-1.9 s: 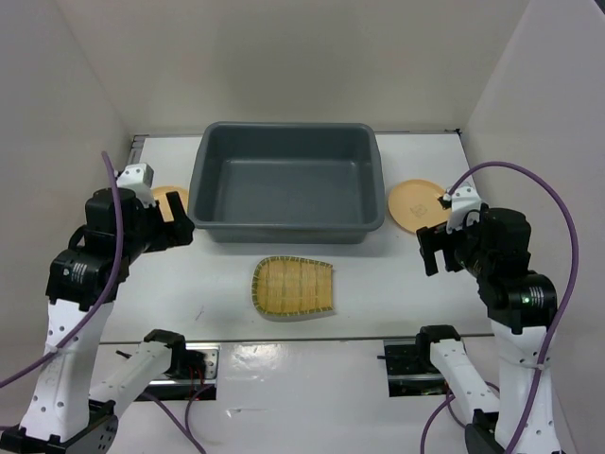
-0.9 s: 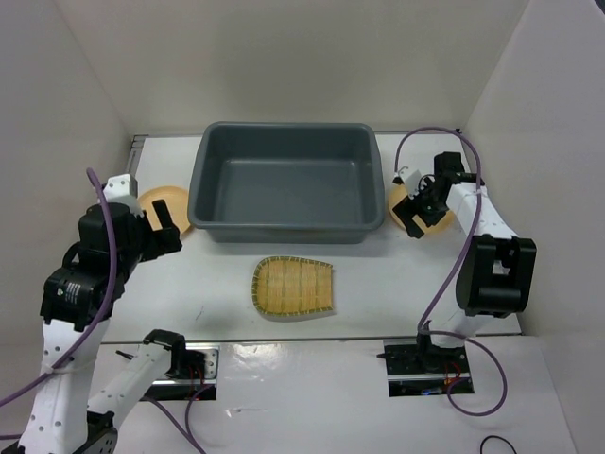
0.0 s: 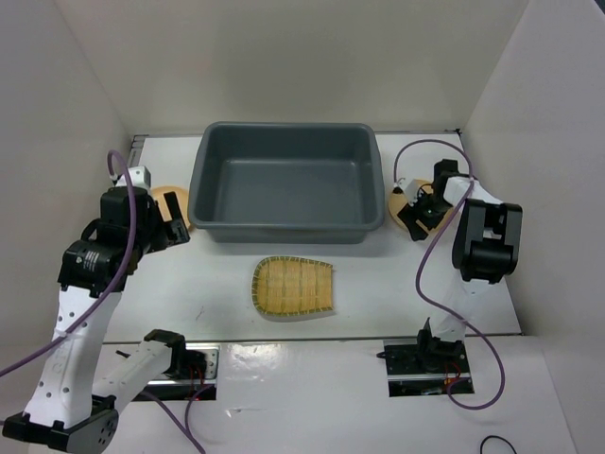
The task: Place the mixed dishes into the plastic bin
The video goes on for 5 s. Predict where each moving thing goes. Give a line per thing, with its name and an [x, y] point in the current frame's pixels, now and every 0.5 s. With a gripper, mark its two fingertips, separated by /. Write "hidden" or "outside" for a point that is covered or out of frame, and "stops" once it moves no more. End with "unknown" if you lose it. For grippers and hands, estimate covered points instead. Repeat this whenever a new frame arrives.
tan round plate: [419, 205] [431, 192] [404, 95] [342, 148] [324, 183] [326, 188] [321, 189] stops
robot's left gripper: [146, 235]/[184, 226] [147, 235]/[185, 226] [145, 235]/[183, 225] [138, 237]/[178, 227] [139, 237]/[178, 227] [143, 233]/[181, 223] [154, 218]/[186, 210] [140, 231]/[171, 222] [137, 264]/[163, 247] [140, 258]/[161, 235] [143, 245]/[158, 218]
robot's right gripper: [413, 240]/[425, 224] [418, 215]/[418, 215] [409, 133]/[409, 133] [310, 182]/[310, 182] [313, 202]/[313, 202] [310, 204]/[320, 178] [372, 212]/[398, 188] [395, 239]/[427, 222] stops

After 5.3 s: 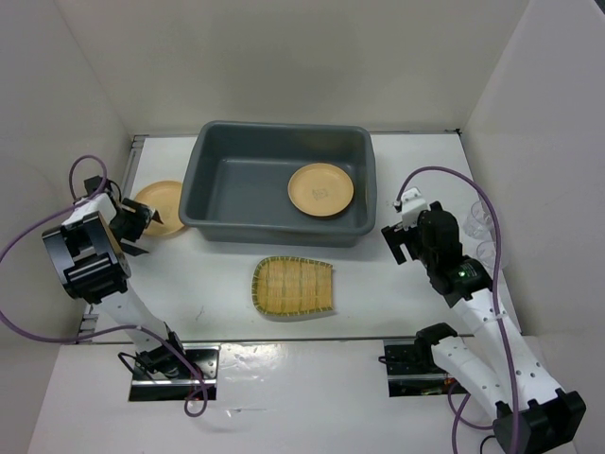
tan round plate: [320, 189] [320, 189] [320, 189] [320, 189] [320, 189] [320, 189] [316, 191] [308, 193] stops
tan round plate: [161, 208] [164, 211] [155, 196] [151, 145] [273, 117] [320, 162] [317, 185] [308, 190] stops
robot's left gripper: [147, 251]/[160, 224] [148, 250]/[154, 238] [145, 230]/[145, 230] [115, 166]/[115, 166] [243, 138]/[243, 138] [292, 179]/[292, 179] [292, 195]/[293, 195] [251, 150]/[281, 142] [242, 271]/[273, 271] [242, 296]/[268, 290] [238, 307]/[259, 299]

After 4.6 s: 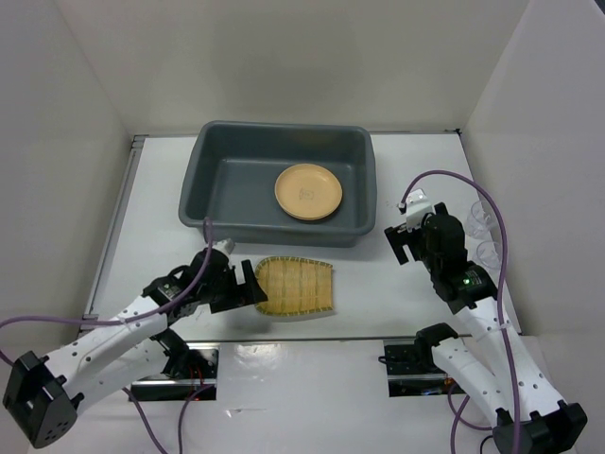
woven bamboo tray: [293, 287] [293, 287] [293, 287] [301, 286] [312, 294] [343, 267] [328, 187] [319, 172] [315, 182] [308, 188] [306, 189]
robot's left gripper: [239, 304]/[266, 297] [238, 310]/[256, 302] [237, 314]/[260, 301] [263, 293]/[285, 284] [285, 297]/[285, 297] [306, 268]/[306, 268] [297, 155]/[297, 155] [292, 171]/[292, 171] [289, 177]/[289, 177] [276, 187]/[296, 177] [216, 118]/[246, 107]
robot's right gripper: [399, 239]/[432, 224] [398, 240]/[430, 225] [397, 242]/[428, 226] [397, 242]/[428, 226] [397, 242]/[429, 226] [411, 234]/[447, 223] [413, 232]/[449, 221] [412, 231]/[448, 221] [410, 232]/[446, 221] [409, 233]/[444, 221] [429, 199]/[466, 192]

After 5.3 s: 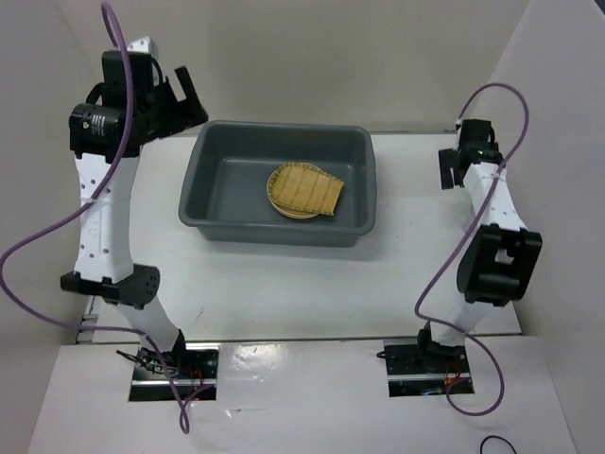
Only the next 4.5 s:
clear plastic cup: [480, 219] hidden hidden hidden hidden hidden hidden [256, 182] stops
robot's left gripper: [168, 127]/[204, 114] [146, 219]/[182, 204] [149, 228]/[185, 215] [141, 233]/[178, 219] [137, 237]/[174, 222] [159, 237]/[196, 228] stops
robot's right gripper: [454, 185]/[489, 181] [462, 223]/[493, 218] [469, 219]/[469, 219] [281, 147]/[282, 146] [246, 188]/[247, 187] [239, 187]/[240, 185] [240, 198]/[247, 176] [270, 140]/[294, 117] [422, 194]/[456, 182] [470, 250]/[506, 242]

